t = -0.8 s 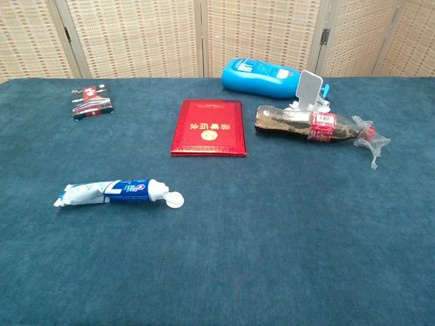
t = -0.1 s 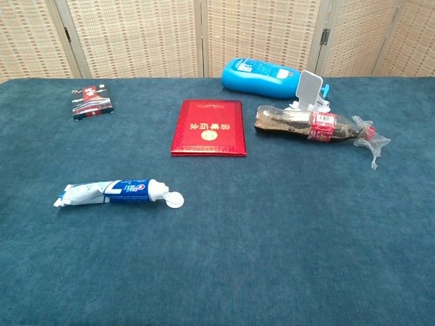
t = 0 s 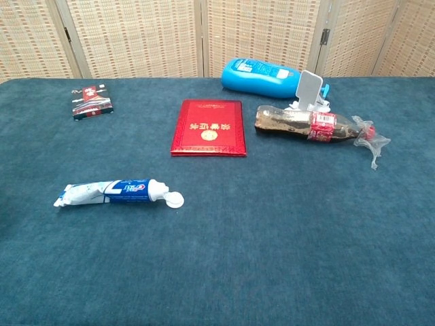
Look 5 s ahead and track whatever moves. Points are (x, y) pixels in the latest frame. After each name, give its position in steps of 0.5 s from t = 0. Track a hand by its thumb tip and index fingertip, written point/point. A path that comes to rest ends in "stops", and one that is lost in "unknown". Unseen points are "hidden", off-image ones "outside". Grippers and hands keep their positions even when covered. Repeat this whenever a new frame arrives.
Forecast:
blue and white toothpaste tube: (117, 192) (117, 192) (117, 192) (117, 192) (119, 185) (136, 134) (173, 87) (187, 74) (191, 71) (190, 80) (181, 90)
left hand: outside (52, 197)/(92, 130) (84, 205)/(111, 164) (101, 202)/(115, 177) (107, 193)/(115, 174) (121, 144)/(129, 121) (153, 103)/(163, 74) (164, 92)/(175, 60) (167, 90)/(179, 56) (169, 101)/(180, 65) (166, 113)/(175, 75)
right hand: outside outside outside outside outside outside (379, 103)/(415, 0) (329, 88)/(356, 0) (284, 77)/(306, 0) (262, 70)/(280, 0) (257, 63)/(272, 0)

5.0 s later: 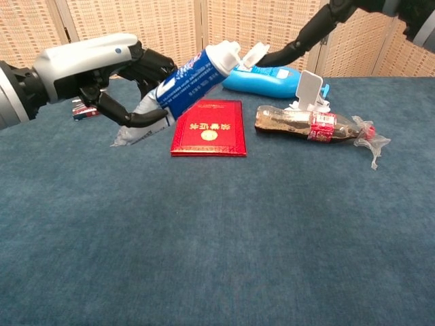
blue and white toothpaste tube: (181, 90) (185, 99) (179, 89) (176, 70) (184, 65) (188, 68) (189, 62) (188, 64) (184, 68) (169, 105) (151, 168)
left hand: (166, 113)/(175, 75) (167, 120)/(177, 83) (162, 111)/(169, 73) (160, 96)/(167, 56) (169, 90)/(173, 50) (171, 92)/(177, 52) (172, 87)/(177, 45) (170, 86)/(176, 46) (165, 88)/(173, 51) (153, 120)/(164, 90) (143, 175)/(155, 154)
right hand: (257, 63)/(272, 0) (249, 56)/(262, 0) (262, 53)/(272, 0) (262, 2)/(282, 0) (228, 0)/(245, 0) (197, 0)/(217, 0) (173, 0)/(201, 0) (148, 1)/(183, 0) (158, 1)/(189, 0) outside outside

